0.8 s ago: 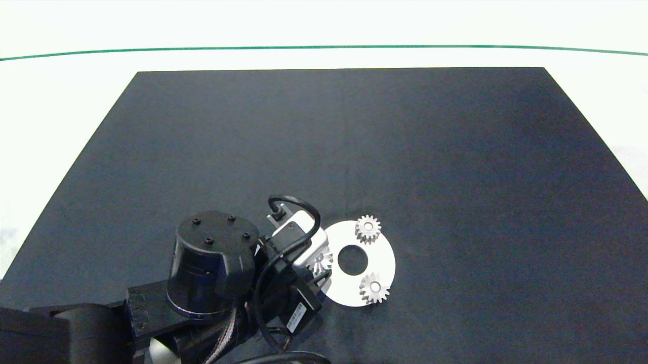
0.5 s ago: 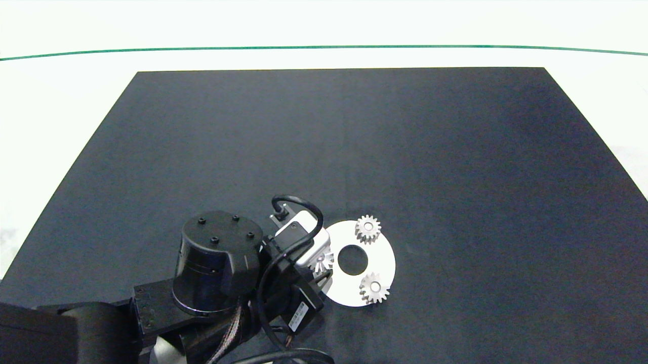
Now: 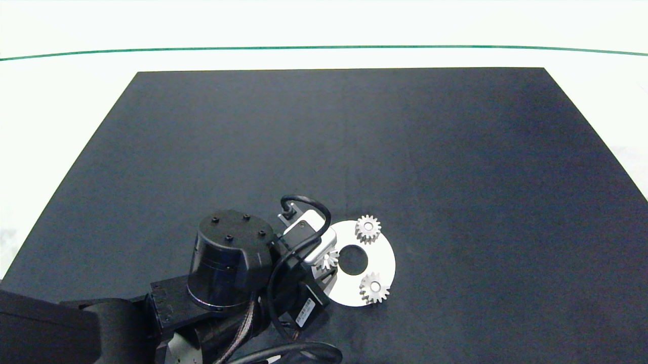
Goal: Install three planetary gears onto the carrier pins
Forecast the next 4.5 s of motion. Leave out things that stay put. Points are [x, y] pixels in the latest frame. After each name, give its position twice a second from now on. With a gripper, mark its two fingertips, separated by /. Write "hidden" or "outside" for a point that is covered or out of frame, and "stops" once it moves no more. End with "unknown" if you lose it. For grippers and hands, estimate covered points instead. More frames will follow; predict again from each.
robot's left gripper: [322, 260]/[327, 266] [322, 259]/[327, 265] [321, 256]/[325, 262] [318, 256]/[323, 262] [317, 258]/[321, 263] [315, 257]/[320, 262] [318, 253]/[322, 258] [317, 255]/[322, 260] [319, 255]/[324, 260] [302, 235]/[344, 282]

